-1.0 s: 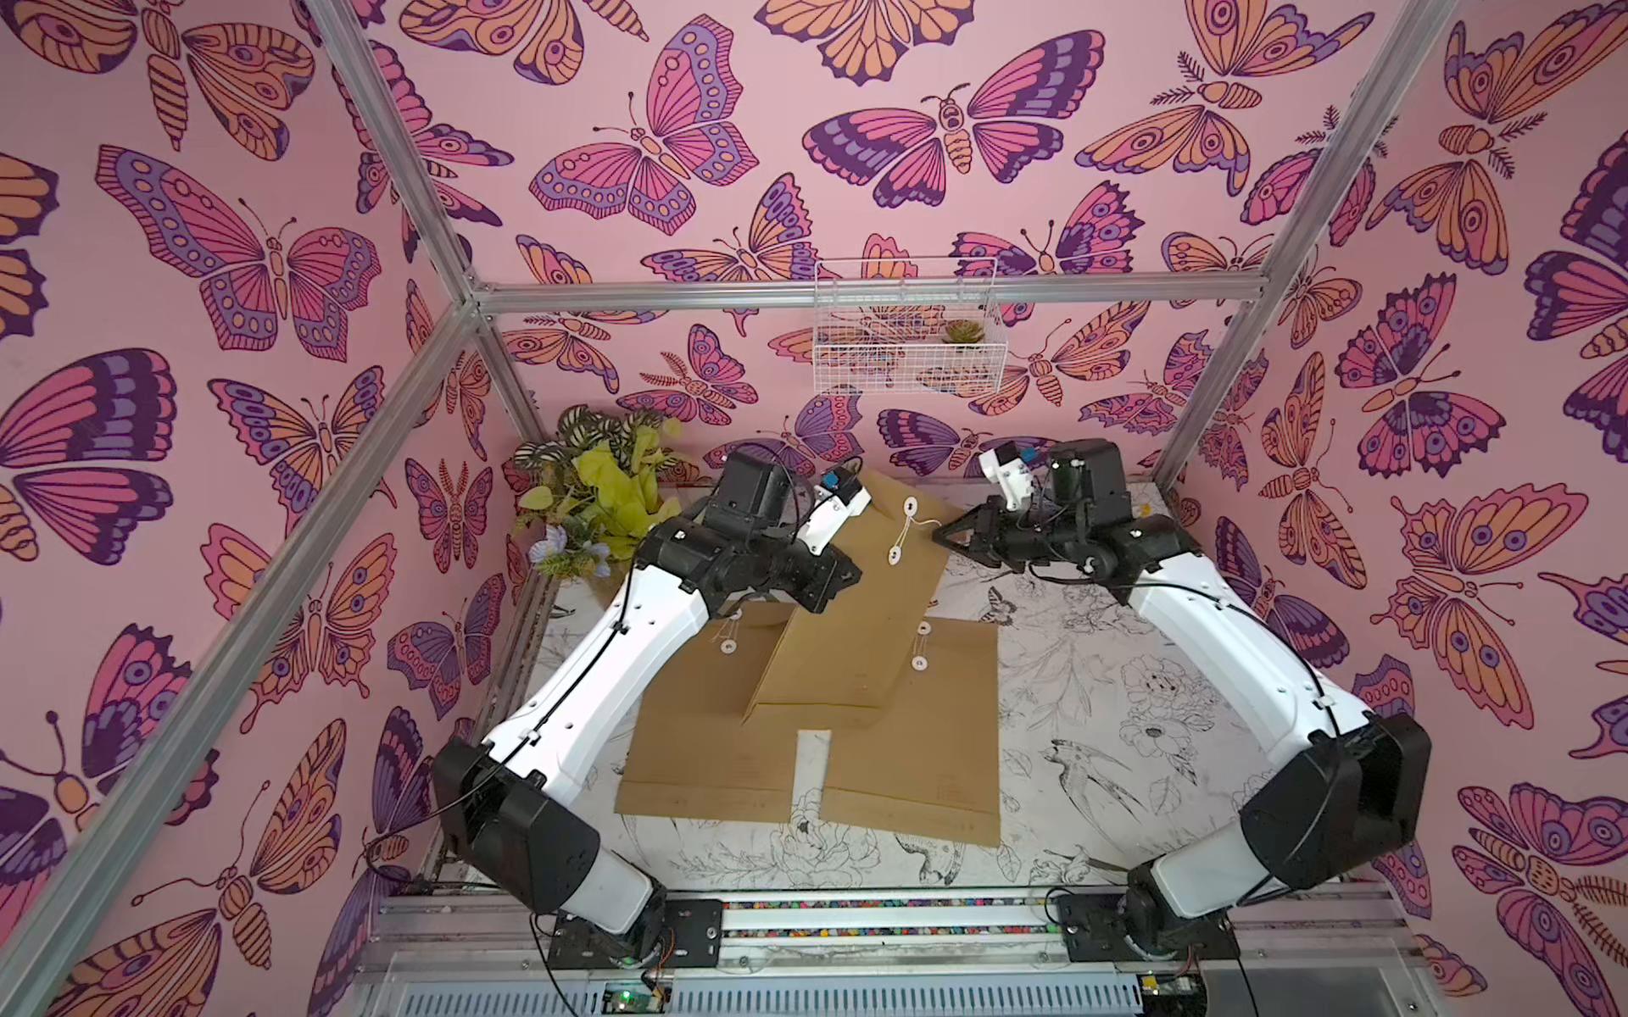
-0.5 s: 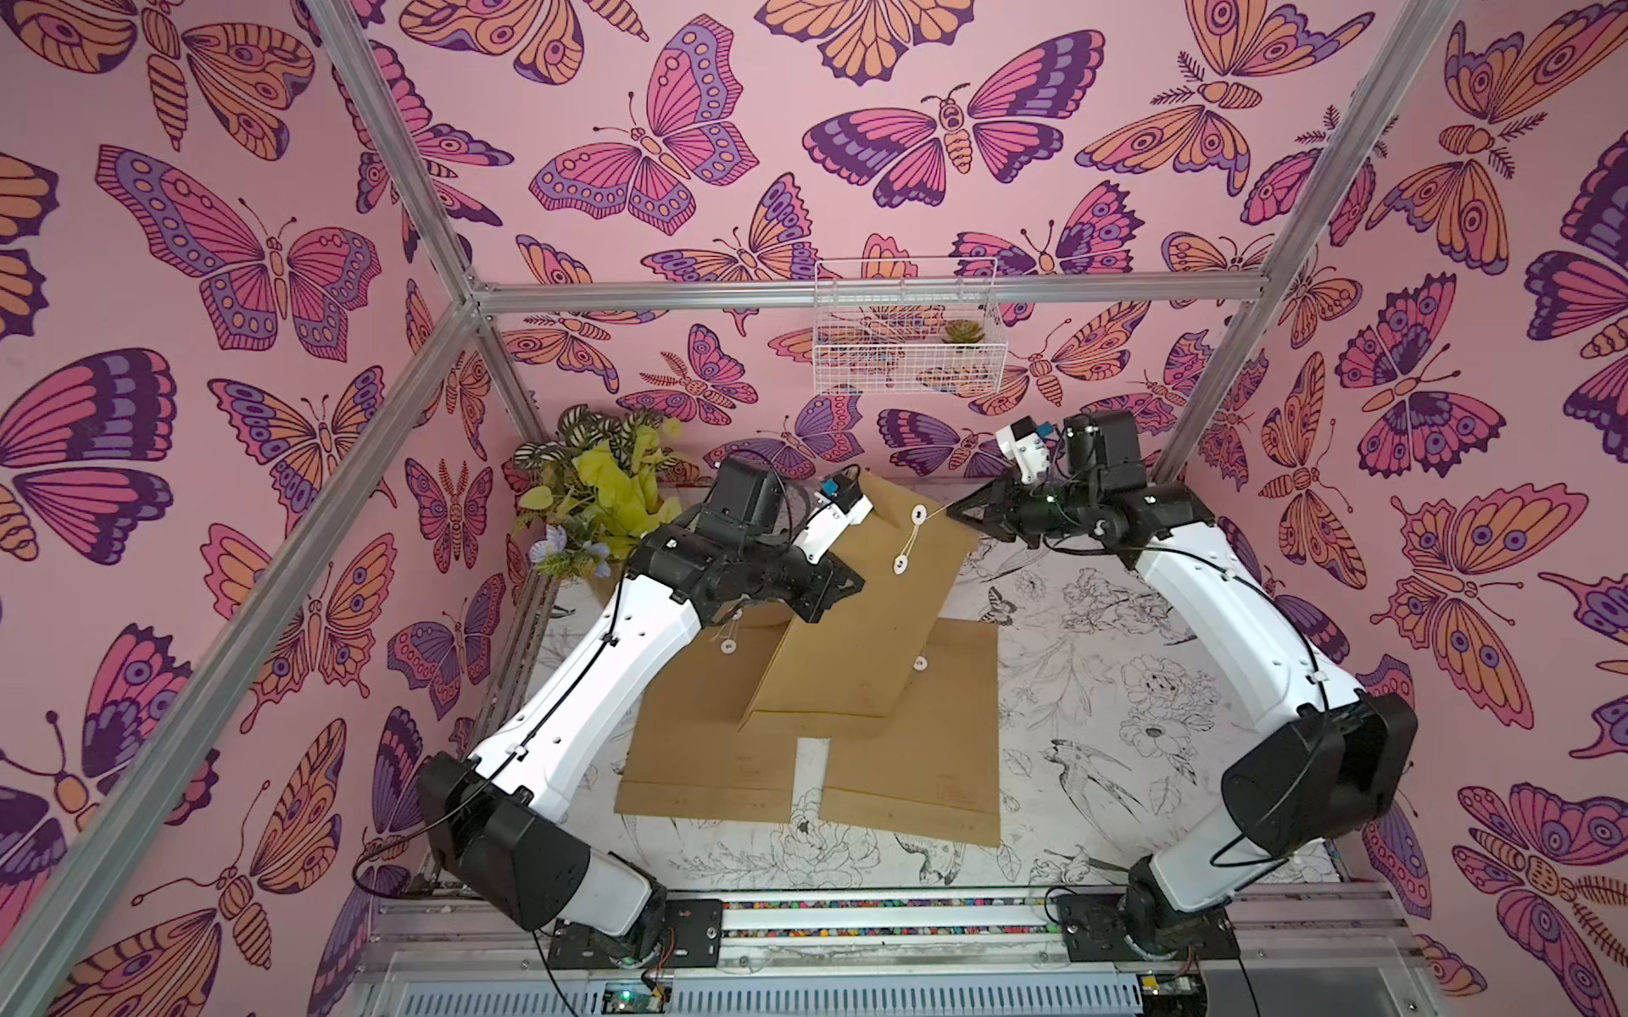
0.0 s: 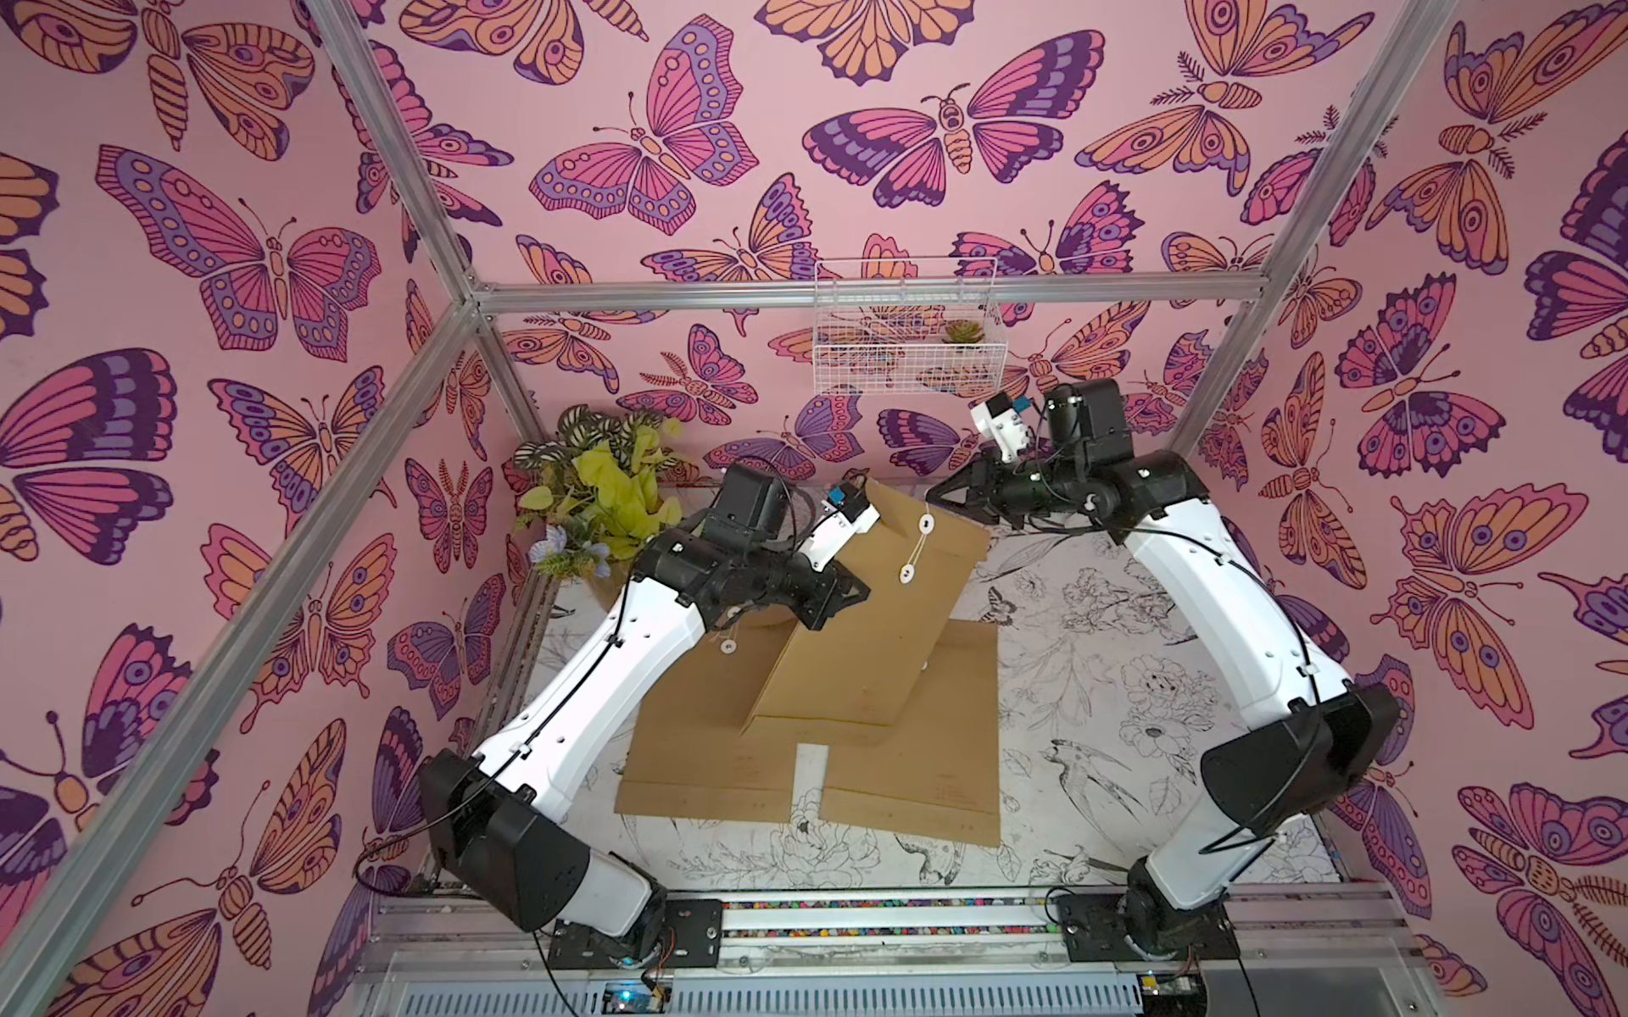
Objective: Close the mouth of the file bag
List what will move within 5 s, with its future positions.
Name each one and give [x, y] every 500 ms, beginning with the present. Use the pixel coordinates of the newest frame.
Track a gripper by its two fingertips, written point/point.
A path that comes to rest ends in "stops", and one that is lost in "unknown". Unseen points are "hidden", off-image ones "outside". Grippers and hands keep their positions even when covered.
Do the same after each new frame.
brown paper file bag: [870, 600] [866, 596] [862, 592] [860, 590] [862, 590] [893, 581] [993, 613] [1084, 656] [1085, 671] stops
robot's left gripper: [867, 593]/[867, 593] [867, 591]/[868, 592] [855, 582]/[856, 583] [856, 573]/[857, 574] [861, 572]/[862, 573] [859, 570]/[860, 571] [990, 558]/[991, 558] [1059, 621]/[1060, 620] [966, 643]/[1026, 654] [889, 651]/[946, 670] [885, 664]/[938, 666]
robot's right gripper: [927, 496]/[927, 496] [895, 537]/[895, 537] [916, 553]/[917, 554] [939, 514]/[947, 518] [908, 525]/[913, 527] [955, 532]/[967, 537] [1103, 474]/[1123, 487] [1097, 486]/[1118, 499] [1080, 503]/[1103, 518] [982, 612]/[1008, 620] [989, 639]/[1017, 643]

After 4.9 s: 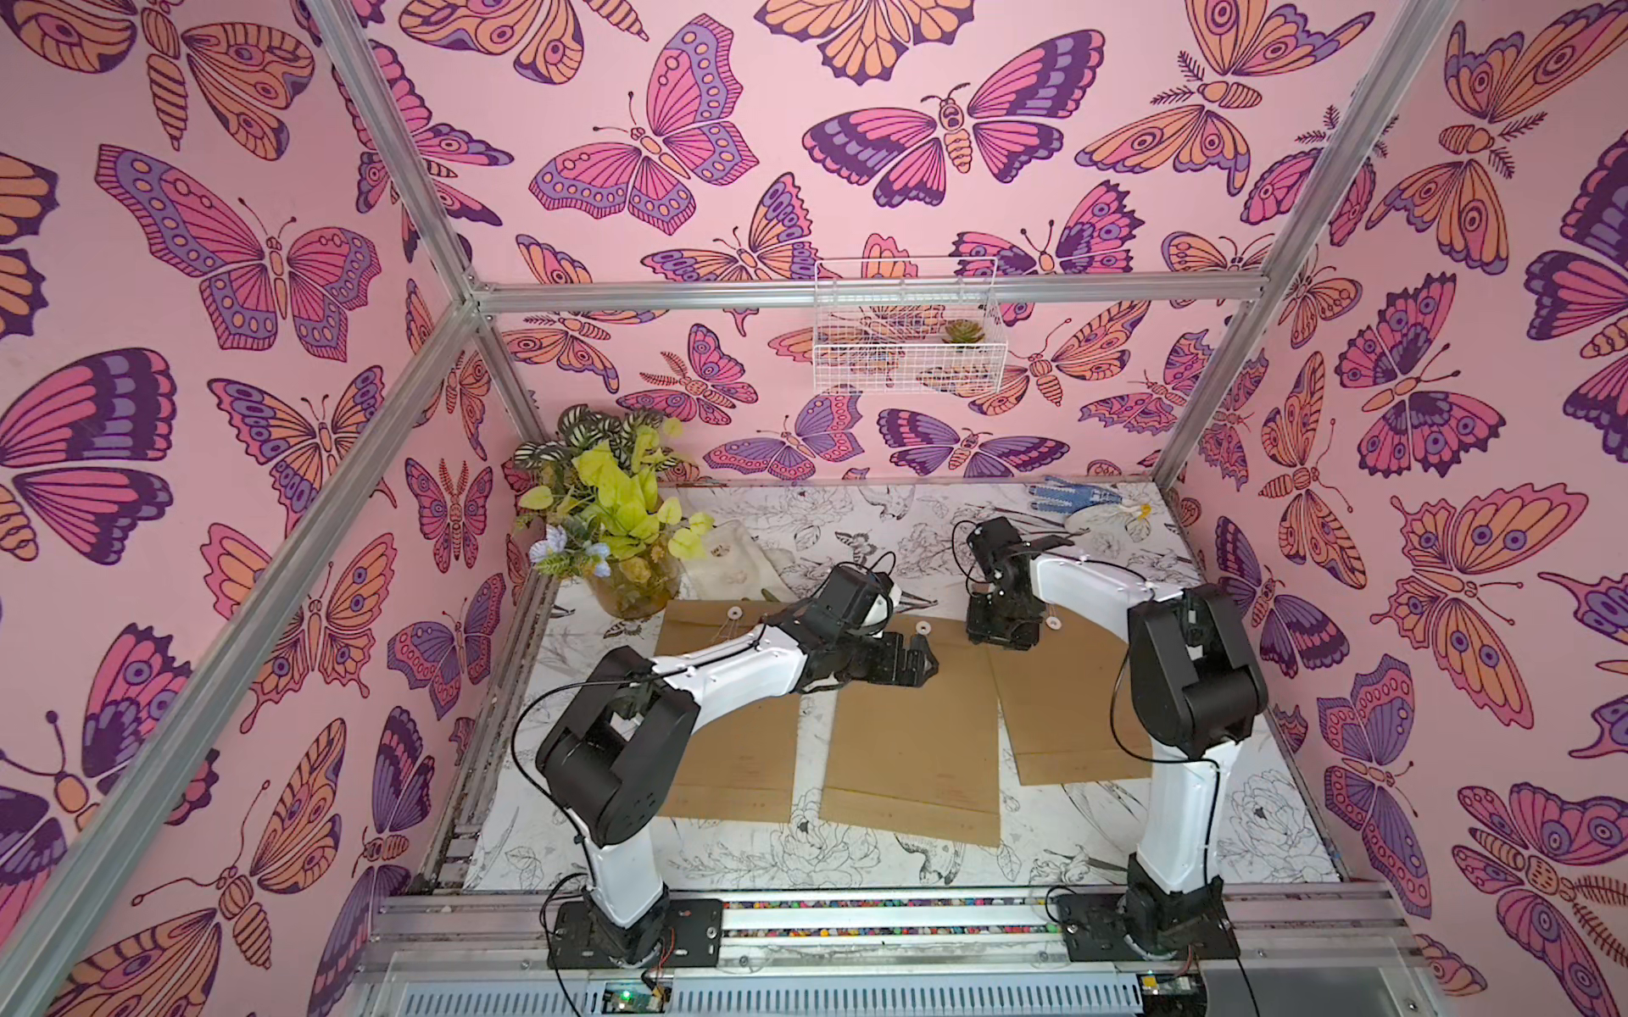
robot's left gripper: [884, 665]/[937, 668] [852, 639]/[905, 638] [828, 635]/[882, 634] [727, 607]/[792, 610] [589, 637]/[657, 621] [626, 632]/[687, 625] stops
robot's right gripper: [977, 641]/[1005, 646] [1011, 636]/[1042, 638] [1000, 642]/[1038, 643] [1029, 621]/[1088, 634] [1090, 633]/[1157, 649] [1068, 617]/[1131, 627] [1066, 615]/[1129, 624] [1063, 618]/[1127, 625] [1063, 618]/[1127, 625] [1063, 579]/[1133, 578] [1061, 609]/[1127, 611]

